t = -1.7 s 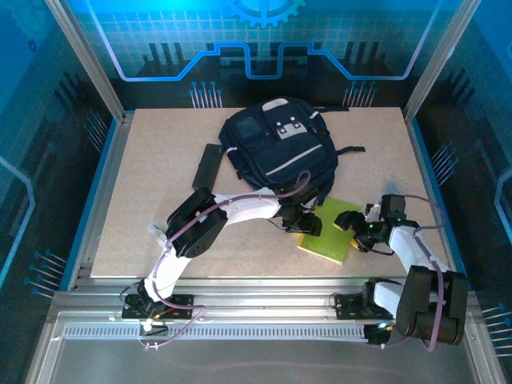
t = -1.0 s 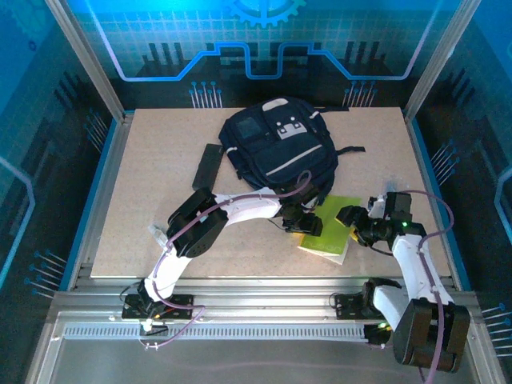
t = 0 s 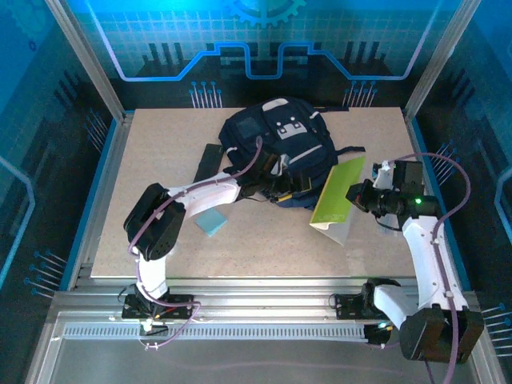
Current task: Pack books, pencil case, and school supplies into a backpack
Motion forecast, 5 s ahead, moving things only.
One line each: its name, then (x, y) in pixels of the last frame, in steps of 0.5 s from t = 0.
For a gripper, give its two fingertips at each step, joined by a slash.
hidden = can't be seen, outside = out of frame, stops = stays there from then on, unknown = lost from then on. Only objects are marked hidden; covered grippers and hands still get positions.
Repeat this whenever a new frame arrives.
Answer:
green notebook: (337, 198) (319, 194) (310, 188) (310, 166) (308, 149) (304, 149) (333, 139) (367, 138) (360, 150) (359, 156) (363, 156)
left gripper: (309, 178)/(310, 190) (299, 174)/(304, 187) (292, 172)/(298, 183) (293, 162)/(295, 167) (290, 153)/(291, 156) (288, 154)/(287, 160) (294, 153)/(289, 165) (308, 146)/(307, 158) (312, 170)/(304, 184) (309, 173)/(303, 181) (302, 156)/(299, 162)
right gripper: (347, 196)/(350, 200) (330, 195)/(333, 197) (322, 194)/(326, 198) (318, 187)/(331, 201) (311, 177)/(322, 198) (305, 167)/(309, 184) (332, 158)/(334, 166) (366, 160)/(368, 164) (364, 169)/(365, 172) (363, 175)/(365, 178) (366, 178)/(368, 181)

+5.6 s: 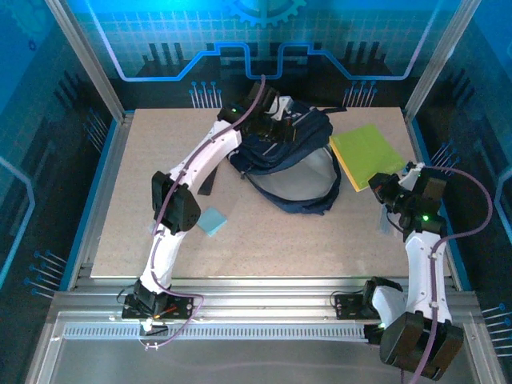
green notebook: (367, 157) (327, 165) (294, 150) hidden hidden hidden hidden hidden hidden hidden hidden
navy backpack: (285, 154) (287, 152) (288, 152) (289, 151) (291, 151) (292, 152) (293, 152) (295, 151) stops
left gripper: (294, 134)/(294, 138) (299, 125)/(298, 130) (302, 126)/(302, 131) (304, 123)/(301, 131) (298, 129)/(287, 146) (258, 153)/(248, 166) (251, 165)/(247, 170) (256, 167)/(253, 171) (256, 170)/(253, 174) stops
right gripper: (370, 181)/(372, 184) (336, 186)/(338, 189) (304, 165)/(307, 170) (303, 159)/(308, 171) (323, 167)/(329, 178) (306, 183)/(310, 193) (291, 187)/(294, 196) (264, 197)/(266, 206) (262, 189)/(263, 197) (266, 192)/(267, 196) (269, 191)/(271, 195)

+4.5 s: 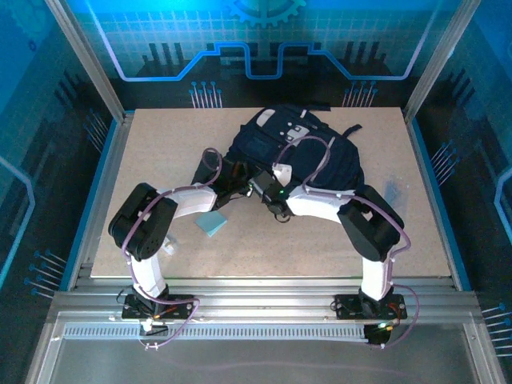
left gripper: (257, 171)/(254, 175) (258, 171)/(255, 175) (258, 164)/(255, 168) (260, 165)/(257, 169) (262, 165)/(260, 169) (265, 165)/(265, 169) (268, 166)/(269, 170) (265, 165)/(267, 169) (261, 165)/(263, 169) (252, 152)/(253, 156) (245, 144)/(245, 150)
right gripper: (266, 192)/(267, 196) (269, 191)/(271, 195) (281, 194)/(282, 201) (274, 195)/(276, 203) (275, 192)/(277, 199) (278, 187)/(280, 193) (281, 182)/(282, 187) (289, 186)/(291, 190) (299, 192)/(301, 195) (301, 196)/(303, 199) (291, 196)/(293, 201)

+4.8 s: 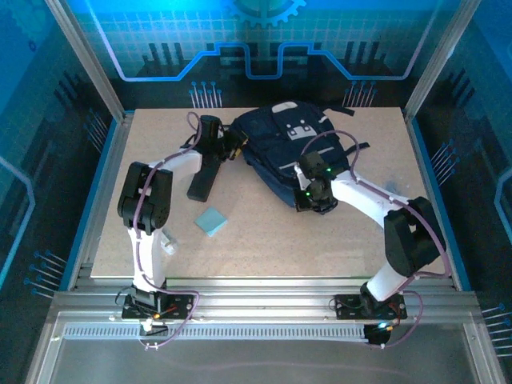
navy backpack: (291, 152) (289, 153) (288, 154) (285, 155) (280, 153) (276, 152) (268, 146) (268, 150) (268, 152) (267, 155) (268, 158)
left gripper: (245, 138)/(246, 142) (246, 153)/(244, 162) (247, 167)/(243, 182) (244, 170)/(238, 190) (237, 158)/(228, 179) (230, 146)/(218, 168) (230, 167)/(222, 189) (235, 181)/(232, 186) stops
right gripper: (299, 198)/(302, 201) (280, 193)/(281, 200) (260, 188)/(261, 200) (251, 186)/(252, 198) (258, 187)/(260, 196) (265, 188)/(267, 194) (245, 179)/(246, 186) (262, 195)/(265, 201) (278, 191)/(281, 197) (294, 188)/(296, 193) (306, 183)/(308, 189)

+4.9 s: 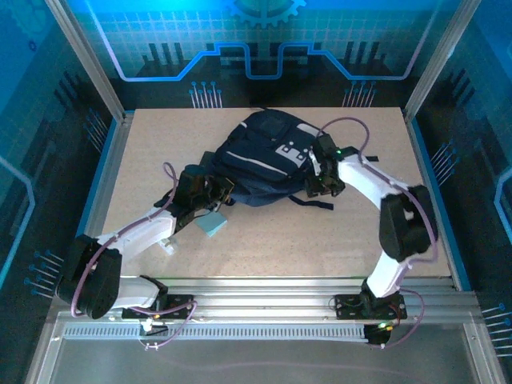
navy backpack: (267, 157) (272, 163) (277, 169) (278, 168) (283, 163) (293, 160) (297, 163) stops
left gripper: (232, 184)/(229, 190) (242, 183)/(238, 191) (251, 182)/(246, 192) (264, 181)/(260, 190) (262, 160)/(257, 170) (267, 141)/(261, 151) (270, 138)/(263, 150) (276, 144)/(264, 160) (277, 149)/(262, 169) (272, 150)/(258, 171) (276, 153)/(262, 170)
right gripper: (307, 185)/(309, 190) (302, 178)/(303, 185) (296, 170)/(298, 179) (294, 154)/(296, 164) (298, 156)/(304, 168) (296, 171)/(316, 182) (288, 173)/(306, 183) (288, 175)/(299, 184) (284, 179)/(295, 186) (277, 187)/(294, 191) (282, 194)/(301, 195)

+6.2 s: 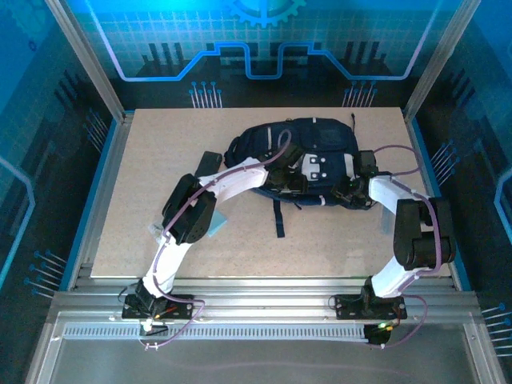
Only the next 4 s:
navy backpack: (295, 162) (295, 162) (295, 162) (294, 160) (297, 158) (300, 157) (302, 156) (305, 157) (309, 156)
left gripper: (304, 190)/(295, 194) (299, 195)/(295, 197) (294, 194)/(291, 196) (280, 190)/(277, 191) (285, 190)/(282, 192) (290, 190)/(287, 193) (281, 188)/(278, 190) (262, 183)/(259, 186) (266, 184)/(261, 190)
right gripper: (334, 190)/(338, 194) (334, 190)/(338, 194) (334, 189)/(338, 193) (333, 188)/(337, 193) (326, 187)/(334, 198) (318, 187)/(330, 203) (318, 186)/(328, 200) (322, 185)/(327, 192) (327, 181)/(330, 185)

